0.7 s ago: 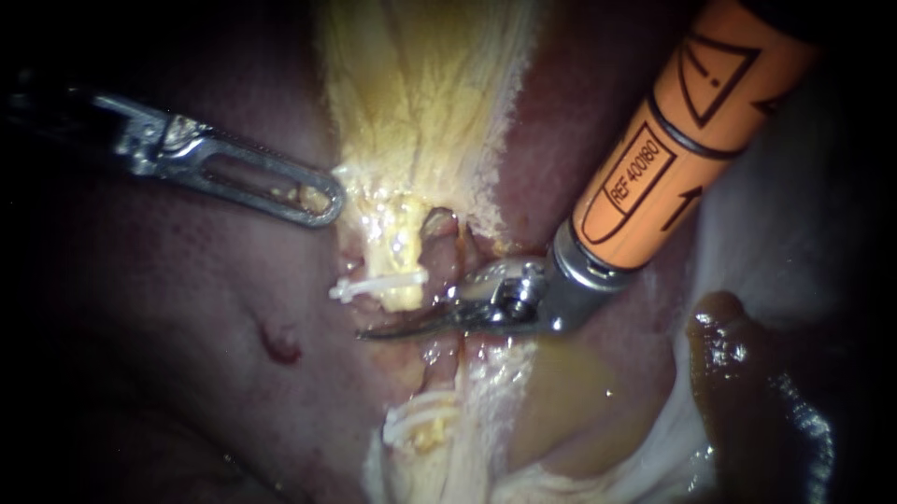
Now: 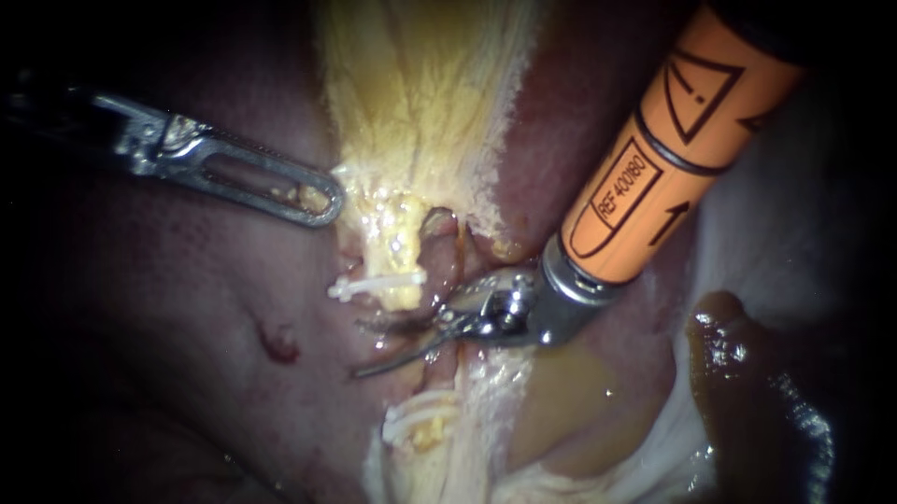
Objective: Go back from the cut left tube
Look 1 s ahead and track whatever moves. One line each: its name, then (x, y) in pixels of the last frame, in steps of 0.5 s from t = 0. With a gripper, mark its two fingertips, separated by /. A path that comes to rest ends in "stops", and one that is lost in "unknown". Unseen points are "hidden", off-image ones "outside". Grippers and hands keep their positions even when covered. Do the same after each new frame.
right gripper (curved scissors): (359, 323)/(352, 375) (430, 298)/(429, 363) (527, 265)/(531, 346)

